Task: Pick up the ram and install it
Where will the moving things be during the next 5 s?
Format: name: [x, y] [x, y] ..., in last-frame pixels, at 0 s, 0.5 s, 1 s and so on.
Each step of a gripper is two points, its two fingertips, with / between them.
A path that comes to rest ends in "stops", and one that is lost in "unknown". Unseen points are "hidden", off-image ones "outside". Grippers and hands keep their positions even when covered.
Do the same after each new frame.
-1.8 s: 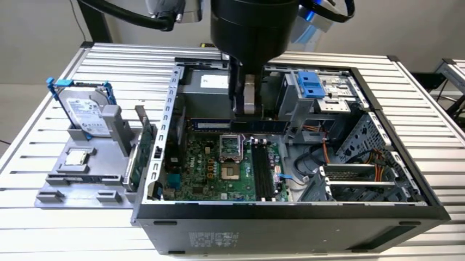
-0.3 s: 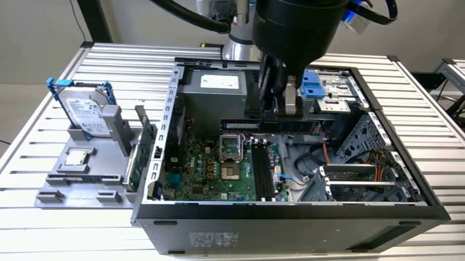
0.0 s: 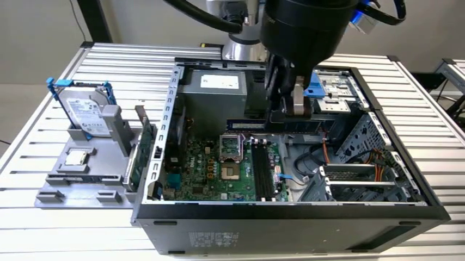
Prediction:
blue RAM stick: [276, 126] [286, 126] [293, 126] [299, 126] [302, 126] [302, 126] [301, 121] [299, 115] [297, 111] [295, 108] [294, 104]
gripper: [272, 126]/[272, 126] [281, 126]/[281, 126] [289, 126]/[289, 126] [296, 126]/[296, 126] [297, 126]/[297, 126] [297, 126]/[297, 126] [296, 122]/[296, 122] [294, 114]/[294, 114] [292, 109]/[292, 109] [290, 106]/[290, 106] [289, 103]/[289, 103]

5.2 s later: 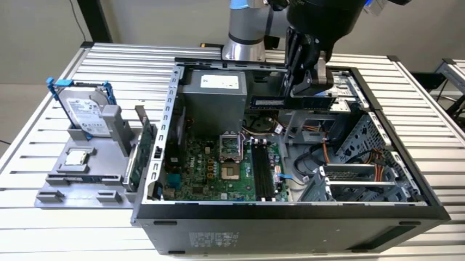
blue RAM stick: [294, 103] [291, 99] [290, 95] [288, 91] stops
gripper: [289, 102]/[289, 102] [288, 99]/[288, 99] [286, 95]/[286, 95] [285, 91]/[285, 91] stops

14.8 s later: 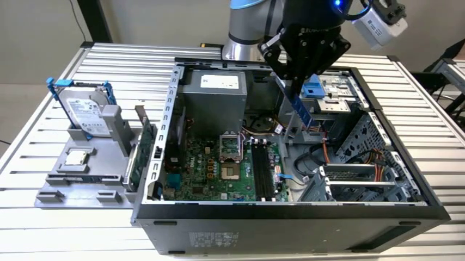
blue RAM stick: [293, 98] [293, 98] [292, 99] [292, 99] [292, 100] [294, 103] [297, 107] [297, 110] [297, 113] [297, 117] [297, 120]
gripper: [291, 95]/[291, 95] [291, 95]/[291, 95] [291, 96]/[291, 96] [291, 96]/[291, 96] [291, 96]/[291, 96] [293, 99]/[293, 99] [296, 103]/[296, 103] [297, 107]/[297, 107] [296, 109]/[296, 109] [295, 113]/[295, 113] [295, 116]/[295, 116]

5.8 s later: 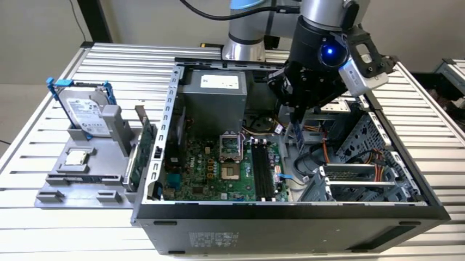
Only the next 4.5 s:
blue RAM stick: [296, 125] [295, 128] [293, 130] [290, 134] [287, 137] [286, 140] [284, 143] [283, 145] stops
gripper: [295, 120]/[295, 120] [293, 123]/[293, 123] [292, 126]/[292, 126] [290, 129]/[290, 129] [286, 131]/[286, 131] [285, 134]/[285, 134] [283, 137]/[283, 137] [281, 139]/[281, 139] stops

